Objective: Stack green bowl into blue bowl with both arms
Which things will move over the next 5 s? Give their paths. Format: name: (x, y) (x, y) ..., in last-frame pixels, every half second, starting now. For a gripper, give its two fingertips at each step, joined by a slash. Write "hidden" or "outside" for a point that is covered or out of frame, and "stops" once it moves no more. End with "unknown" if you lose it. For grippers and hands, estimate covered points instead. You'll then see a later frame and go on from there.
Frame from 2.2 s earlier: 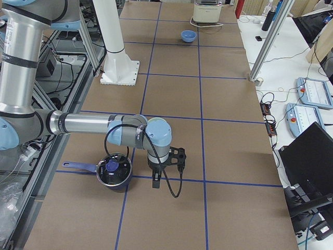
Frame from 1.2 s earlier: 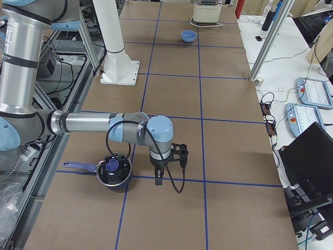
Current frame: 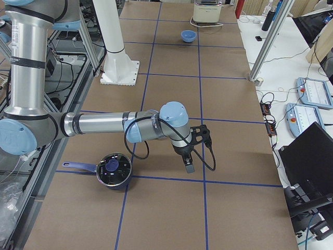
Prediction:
blue bowl: (188, 36) (188, 36) (189, 36) (189, 36) (189, 36) (193, 37) (191, 45) (185, 58) (180, 71) stops
robot's left gripper: outside (197, 1)/(194, 5) (191, 22)/(190, 27) (189, 30)/(188, 33) (189, 33)/(189, 33) (192, 32)/(192, 32) (190, 47)/(190, 47) (182, 63)/(182, 64) (180, 66)/(180, 67) (187, 49)/(185, 54) (199, 19)/(196, 24)
robot's right gripper: (186, 152)/(191, 170) (192, 137)/(195, 154) (193, 132)/(195, 148) (193, 131)/(195, 147) (193, 131)/(195, 147) (193, 131)/(195, 147) (193, 131)/(195, 147) (193, 131)/(195, 147) (193, 131)/(195, 146) (191, 117)/(192, 132) (176, 110)/(177, 124)

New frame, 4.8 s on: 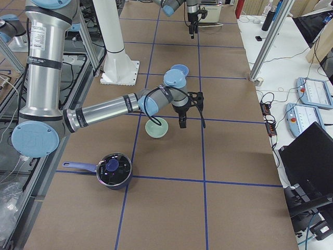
green bowl: (157, 128) (157, 128) (157, 128) (157, 128) (164, 118) (173, 106) (182, 93) (187, 77) (186, 71) (182, 70) (179, 69)
robot's left gripper: (196, 30)/(193, 35) outside/(196, 4) outside outside outside outside outside outside stops
robot's right gripper: (182, 110)/(182, 125) (168, 113)/(169, 127) (164, 122)/(166, 135) (162, 132)/(164, 140) (159, 135)/(160, 138) (163, 131)/(163, 131) (179, 107)/(179, 108) (185, 74)/(185, 75) (180, 69)/(180, 69) (178, 72)/(177, 72) (176, 74)/(176, 74)

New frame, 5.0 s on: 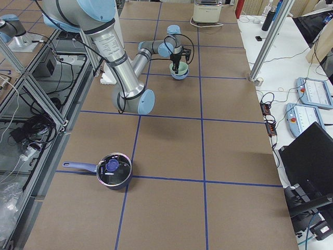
robot's right gripper: (176, 74)/(176, 74) (177, 74)/(177, 75) (178, 74)/(178, 76) (189, 71)/(187, 79) (205, 87)/(205, 98) (205, 121)/(209, 135) (181, 160)/(182, 177) (165, 176)/(163, 196) stops

